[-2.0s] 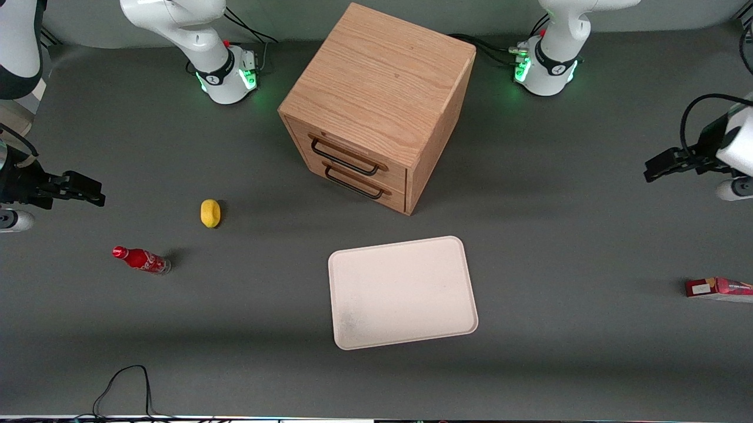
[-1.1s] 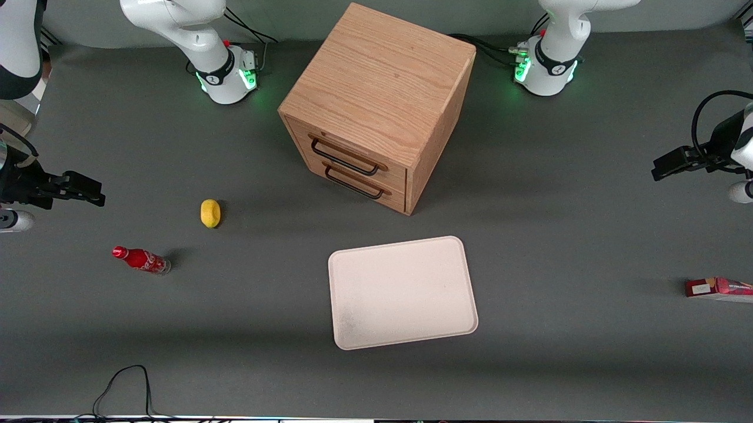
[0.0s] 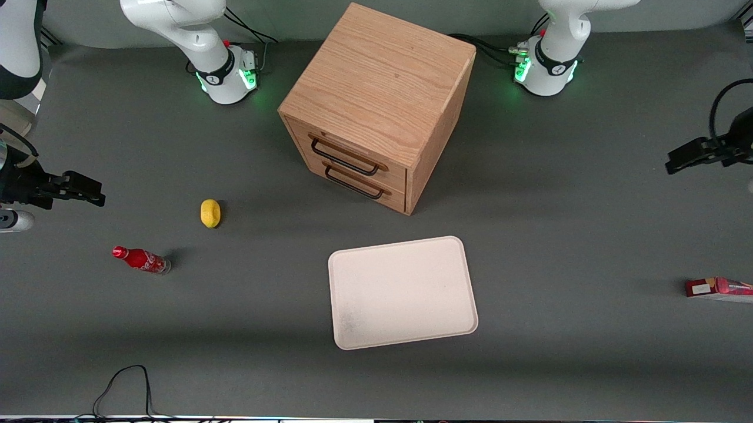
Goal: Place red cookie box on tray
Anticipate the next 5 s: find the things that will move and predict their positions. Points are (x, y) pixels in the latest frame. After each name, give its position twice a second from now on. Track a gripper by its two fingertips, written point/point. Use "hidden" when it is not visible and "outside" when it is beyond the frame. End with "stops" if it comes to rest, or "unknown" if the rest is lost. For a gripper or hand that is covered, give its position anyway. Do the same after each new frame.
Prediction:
gripper: (670, 169)/(721, 162) outside outside outside outside outside outside outside outside (752, 270)/outside (749, 274)/outside

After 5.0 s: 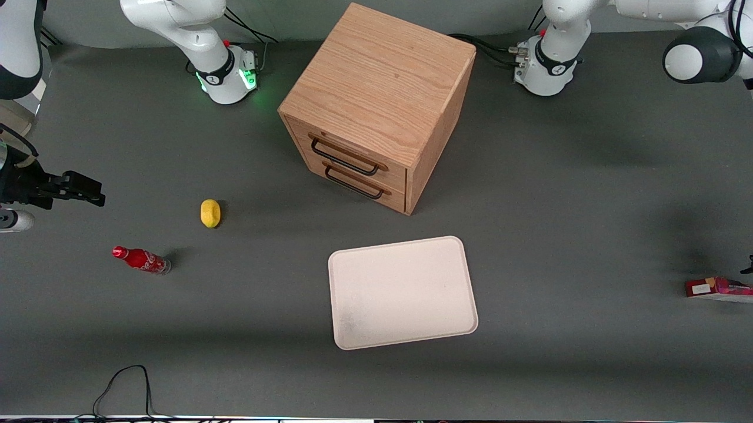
red cookie box: (728, 290) (728, 290) (730, 291) (750, 275) (752, 233) (752, 214) (693, 219) (603, 235) (513, 252) (480, 264) (468, 275)
gripper: (749, 274)/outside (751, 288)/outside outside outside outside outside (732, 202)/(733, 203) (619, 224)/(621, 225) (506, 251)/(507, 251) (477, 271)/(478, 271) (458, 282)/(459, 282)

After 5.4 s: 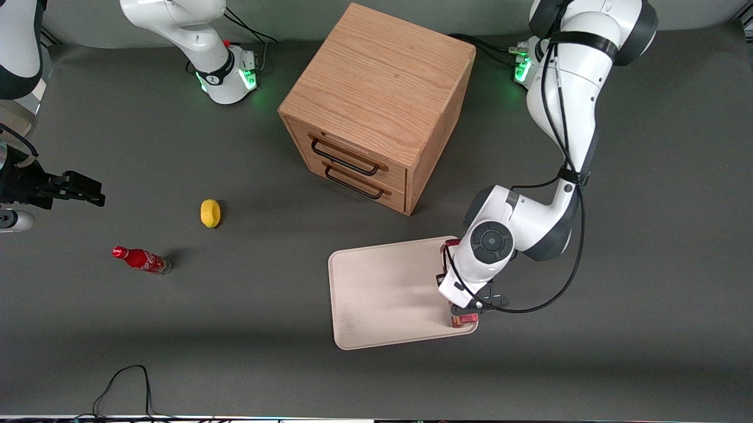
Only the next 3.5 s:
gripper: (458, 284)/(460, 283) (456, 284)/(463, 283) (445, 287)/(476, 280) (465, 283)/(500, 275) (543, 254)/(585, 248) (615, 197)/(661, 193) (638, 157)/(686, 151) (646, 154)/(695, 147)

